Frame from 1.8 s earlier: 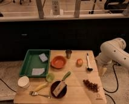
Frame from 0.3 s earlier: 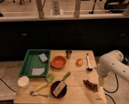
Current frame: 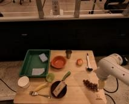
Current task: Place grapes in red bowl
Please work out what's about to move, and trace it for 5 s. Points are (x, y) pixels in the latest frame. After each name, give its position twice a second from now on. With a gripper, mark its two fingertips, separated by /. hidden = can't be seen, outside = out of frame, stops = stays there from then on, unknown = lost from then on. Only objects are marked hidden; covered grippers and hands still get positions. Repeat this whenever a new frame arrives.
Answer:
bunch of dark red grapes: (91, 86) (91, 86) (91, 86) (91, 86) (91, 86) (91, 86) (91, 87) (91, 87) (91, 86) (91, 83) (89, 79)
robot's right gripper: (101, 88)/(95, 73) (100, 90)/(94, 75) (100, 92)/(93, 77) (98, 94)/(92, 79) (97, 96)/(92, 81) (96, 95)/(91, 82) (95, 94)/(91, 84) (94, 89)/(93, 88) (95, 85)/(94, 84) (94, 81)/(94, 80) (92, 78)/(92, 77)

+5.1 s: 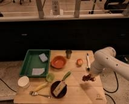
bunch of dark red grapes: (88, 78) (86, 75) (82, 72) (78, 69) (76, 65) (74, 63) (73, 62) (71, 60) (69, 59) (67, 59) (64, 59)
robot's right gripper: (92, 77)/(91, 76) (89, 73)/(88, 72) (84, 69)/(83, 68) (80, 66)/(79, 65) (78, 63)/(77, 62) (75, 61)/(75, 60) (74, 59)/(73, 58) (72, 58)/(72, 57) (70, 57)/(70, 56) (68, 56)/(67, 56) (66, 57)/(65, 56)

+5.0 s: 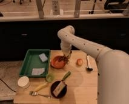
bunch of dark red grapes: (64, 59) (63, 59) (63, 60) (63, 60) (63, 60) (61, 60) (61, 60) (61, 60) (61, 60) stops
robot's right gripper: (66, 57)/(65, 56) (65, 57)/(64, 56) (64, 57)/(63, 57) (63, 58)/(62, 57) (63, 58)/(62, 58) stops

